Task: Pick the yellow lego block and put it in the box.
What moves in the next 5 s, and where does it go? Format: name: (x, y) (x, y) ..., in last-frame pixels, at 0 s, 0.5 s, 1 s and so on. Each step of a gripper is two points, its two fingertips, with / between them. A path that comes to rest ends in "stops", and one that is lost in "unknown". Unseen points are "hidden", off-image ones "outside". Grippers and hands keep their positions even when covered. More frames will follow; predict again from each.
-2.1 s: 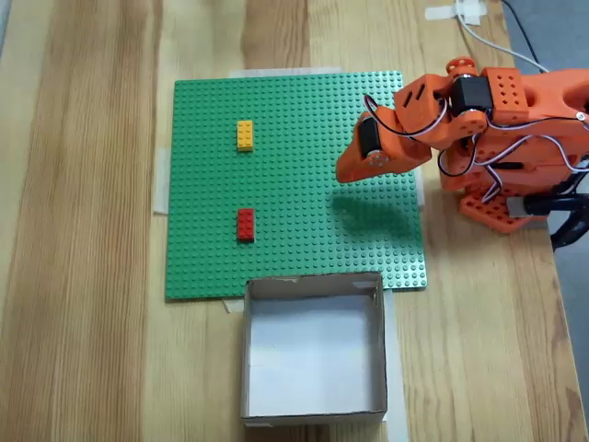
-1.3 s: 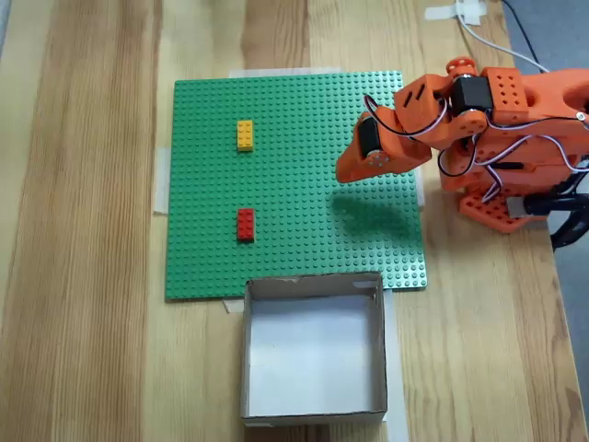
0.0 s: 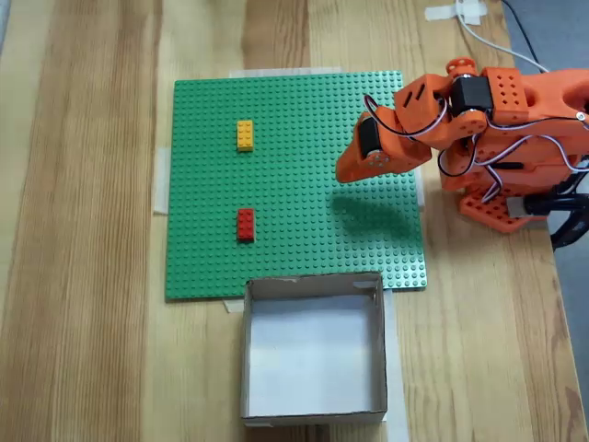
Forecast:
gripper: (337, 178)/(337, 178) (337, 178)/(337, 178) (337, 178)/(337, 178) (337, 178)/(337, 178) (337, 179)/(337, 179) (337, 179)/(337, 179) (331, 167)/(331, 167) (314, 124)/(314, 124) (284, 94)/(284, 94) (274, 91)/(274, 91) (253, 99)/(252, 99)

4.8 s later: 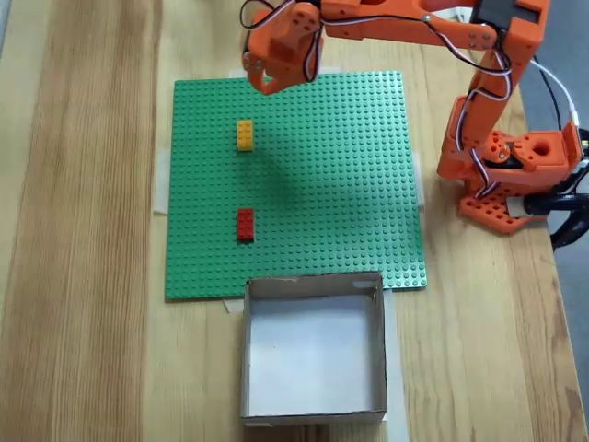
gripper: (262, 96)/(262, 96) (247, 111)/(247, 110) (247, 114)/(247, 114) (251, 120)/(250, 120) (256, 124)/(246, 122) (259, 133)/(230, 129) (263, 140)/(233, 137) (262, 134)/(234, 130) (261, 132)/(233, 128) (261, 139)/(235, 136) (261, 139)/(235, 135)

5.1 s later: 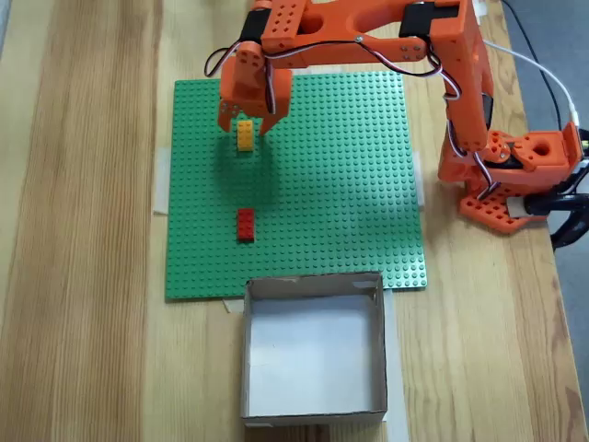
yellow lego block: (245, 135) (245, 135) (245, 135) (245, 135) (246, 135) (247, 134) (246, 134) (244, 125) (243, 143) (242, 167) (244, 205)
gripper: (261, 139)/(235, 135) (261, 139)/(236, 137) (262, 140)/(237, 138) (261, 141)/(241, 139) (258, 138)/(246, 136) (257, 137)/(246, 136) (256, 136)/(245, 135) (253, 128)/(242, 126) (248, 134)/(236, 133) (245, 162)/(232, 162) (247, 199)/(234, 201)

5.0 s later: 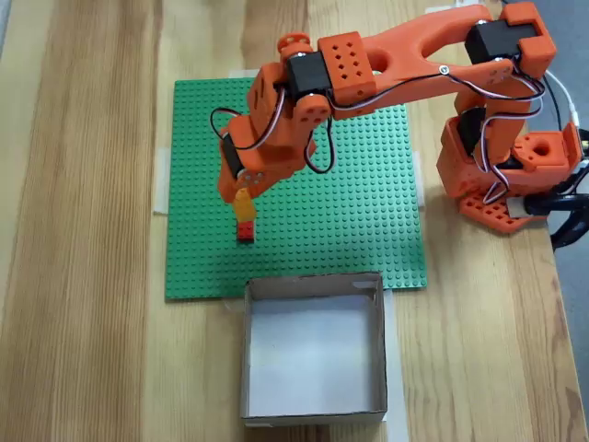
yellow lego block: (244, 205) (264, 236) (284, 263) (304, 286) (320, 305) (329, 318) (333, 331) (335, 345) (339, 359) (341, 374) (341, 389)
gripper: (247, 199)/(234, 201) (256, 226)/(243, 229) (288, 263)/(277, 269) (309, 284)/(298, 291) (319, 292)/(309, 299) (329, 309)/(319, 317) (337, 317)/(327, 326) (338, 329)/(328, 338) (335, 346)/(325, 355) (335, 352)/(325, 361) (341, 358)/(320, 381)

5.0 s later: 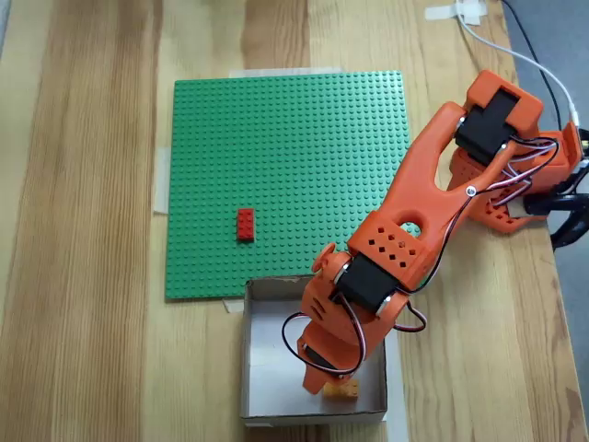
gripper: (341, 358)/(320, 381) (339, 355)/(317, 379) (307, 305)/(291, 315) (269, 198)/(269, 198) (302, 161)/(302, 161) (318, 171)/(318, 171) stops

